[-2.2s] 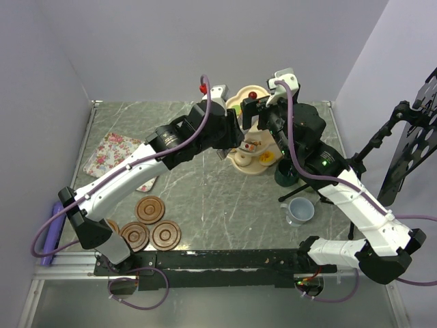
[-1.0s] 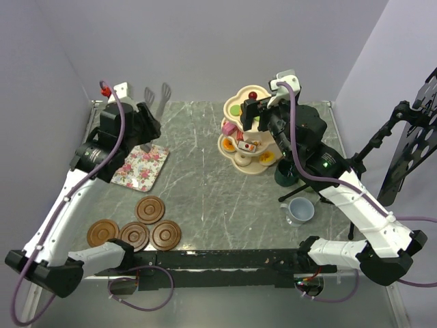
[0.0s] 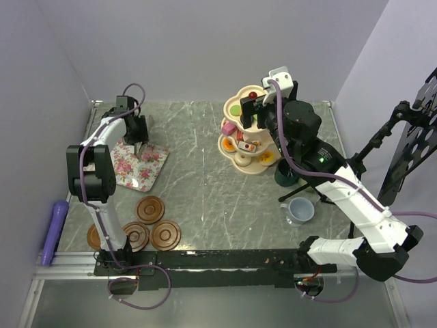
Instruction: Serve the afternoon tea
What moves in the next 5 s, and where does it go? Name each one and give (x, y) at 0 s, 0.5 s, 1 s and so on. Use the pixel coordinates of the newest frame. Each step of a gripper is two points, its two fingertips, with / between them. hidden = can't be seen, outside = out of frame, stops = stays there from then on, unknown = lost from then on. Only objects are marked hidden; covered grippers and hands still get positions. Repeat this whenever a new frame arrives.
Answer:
brown wooden coaster: (150, 209) (150, 209) (150, 209) (153, 205) (156, 202) (162, 194) (190, 154) (200, 145) (204, 145) stops
robot's left gripper: (135, 144)/(146, 142) (127, 150)/(147, 145) (131, 134)/(154, 127) (154, 201)/(177, 193) (155, 209)/(174, 202) (173, 186)/(188, 184) (203, 149)/(212, 148) (209, 138)/(216, 137) (185, 130)/(203, 127) (170, 211)/(191, 208) (166, 235)/(188, 232)
robot's right gripper: (244, 102)/(273, 93) (241, 103)/(269, 93) (239, 104)/(268, 94) (233, 110)/(260, 100) (234, 114)/(261, 104) (236, 113)/(262, 104) (239, 114)/(266, 103) (235, 114)/(261, 103) (234, 113)/(260, 102) (231, 117)/(257, 106) (229, 120)/(254, 110)

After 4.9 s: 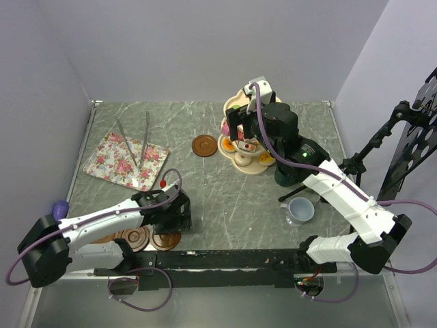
brown wooden coaster: (165, 235) (173, 226) (196, 196) (213, 172) (213, 172) (213, 172) (214, 169) (214, 166) stops
robot's left gripper: (168, 232)/(190, 230) (172, 230)/(194, 229) (204, 189)/(224, 191) (218, 168)/(236, 170) (208, 173)/(223, 176) (201, 187)/(212, 189) (204, 180)/(213, 181) (203, 176)/(217, 178) (167, 194)/(189, 189) (135, 227)/(154, 210) (135, 230)/(153, 213)
robot's right gripper: (228, 119)/(254, 109) (231, 122)/(257, 112) (235, 121)/(261, 111) (238, 121)/(264, 110) (236, 122)/(262, 111) (236, 122)/(261, 111) (236, 122)/(261, 111) (235, 122)/(261, 112) (235, 126)/(260, 115) stops

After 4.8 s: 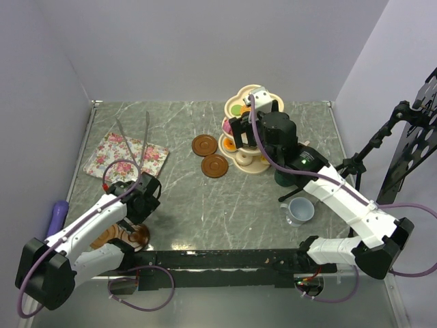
brown wooden coaster: (134, 236) (143, 225) (153, 214) (157, 210) (159, 209) (165, 208) (189, 202) (212, 196) (219, 194) stops
robot's left gripper: (133, 229)/(151, 210) (141, 225)/(160, 210) (164, 205)/(186, 197) (145, 197)/(164, 185) (141, 219)/(156, 209) (152, 216)/(161, 211) (188, 204)/(197, 204) (204, 193)/(214, 193) (181, 179)/(203, 175) (133, 163)/(155, 151) (129, 155)/(151, 142)
robot's right gripper: (235, 127)/(260, 116) (237, 128)/(262, 117) (237, 127)/(263, 117) (237, 128)/(263, 117) (237, 128)/(263, 117) (237, 128)/(262, 117) (238, 129)/(264, 119) (241, 129)/(266, 119) (231, 145)/(253, 129) (202, 194)/(209, 179) (206, 201)/(213, 188)

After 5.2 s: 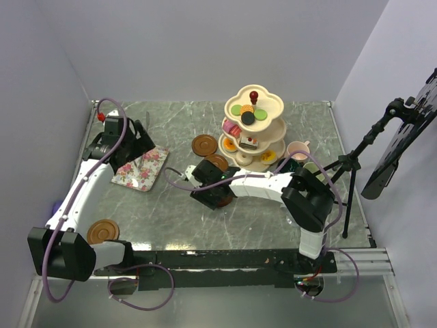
brown wooden coaster: (219, 194) (224, 189) (235, 182) stops
light brown wooden coaster: (103, 234) (103, 234) (103, 234) (103, 234) (103, 234) (103, 234) (113, 229) (136, 219) (180, 208) (187, 206) (187, 206)
robot's left gripper: (131, 158)/(152, 145) (130, 158)/(151, 146) (129, 170)/(149, 156) (108, 204)/(122, 183) (104, 225)/(111, 202) (105, 234)/(109, 210) (112, 226)/(122, 204) (140, 216)/(159, 201) (195, 196)/(216, 186) (152, 178)/(171, 163) (132, 167)/(152, 150)
robot's right gripper: (209, 204)/(216, 192) (215, 198)/(221, 189) (224, 189)/(231, 182) (219, 189)/(229, 176) (210, 171)/(222, 156) (215, 168)/(228, 151) (218, 167)/(231, 151) (218, 167)/(232, 151) (215, 157)/(231, 142) (217, 161)/(233, 145) (191, 208)/(199, 190)

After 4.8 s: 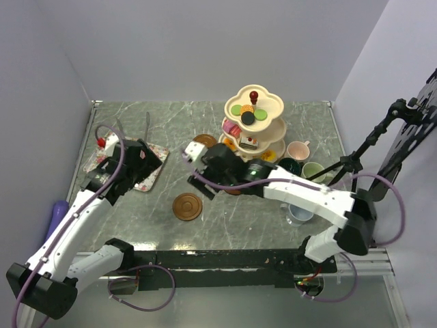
light brown wooden coaster: (187, 206) hidden (187, 206) (211, 208) (236, 209) (251, 208) (259, 205) (261, 204) (261, 203) (261, 197) (262, 189)
robot's left gripper: (139, 176)/(158, 160) (123, 170)/(144, 153) (119, 170)/(141, 154) (118, 167)/(140, 151) (119, 163)/(142, 149) (115, 162)/(138, 148) (115, 163)/(139, 150) (115, 165)/(140, 152) (115, 165)/(139, 152) (112, 165)/(137, 152) (111, 166)/(135, 153)
robot's right gripper: (200, 189)/(211, 171) (184, 220)/(190, 204) (181, 223)/(186, 211) (200, 224)/(205, 216) (226, 218)/(234, 213) (243, 208)/(251, 206) (243, 205)/(258, 200) (256, 223)/(269, 223) (259, 221)/(271, 222) (261, 214)/(271, 214) (261, 202)/(271, 203)

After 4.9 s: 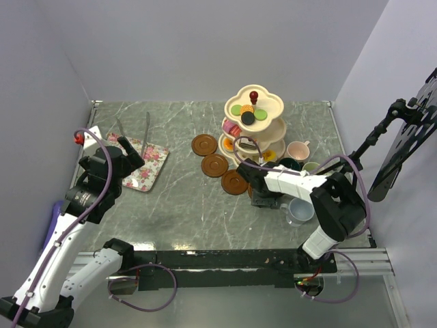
brown wooden coaster: (235, 182) (235, 182) (235, 182) (235, 182) (235, 182) (235, 182) (231, 184) hidden (227, 187) stops
light blue cup: (299, 211) (299, 211) (299, 211) (299, 211) (299, 211) (297, 210) (260, 202) (237, 197) (217, 194) (201, 191) (196, 188)
black music stand: (384, 151) (384, 151) (386, 152) (388, 153) (388, 154) (388, 154) (379, 144) (376, 134) stops
robot's left gripper: (111, 165)/(136, 152) (110, 165)/(134, 152) (110, 165)/(134, 152) (111, 165)/(136, 152) (111, 165)/(135, 152) (111, 165)/(135, 152) (111, 165)/(136, 152) (109, 167)/(134, 153) (108, 167)/(133, 153) (106, 168)/(131, 155) (104, 172)/(129, 159)
robot's right gripper: (261, 206)/(272, 206) (260, 200)/(272, 200) (251, 194)/(269, 193) (278, 194)/(293, 196) (286, 201)/(297, 204) (290, 204)/(290, 204) (257, 201)/(257, 201) (224, 192)/(224, 192) (208, 193)/(208, 193) (192, 189)/(192, 189) (181, 187)/(189, 179)

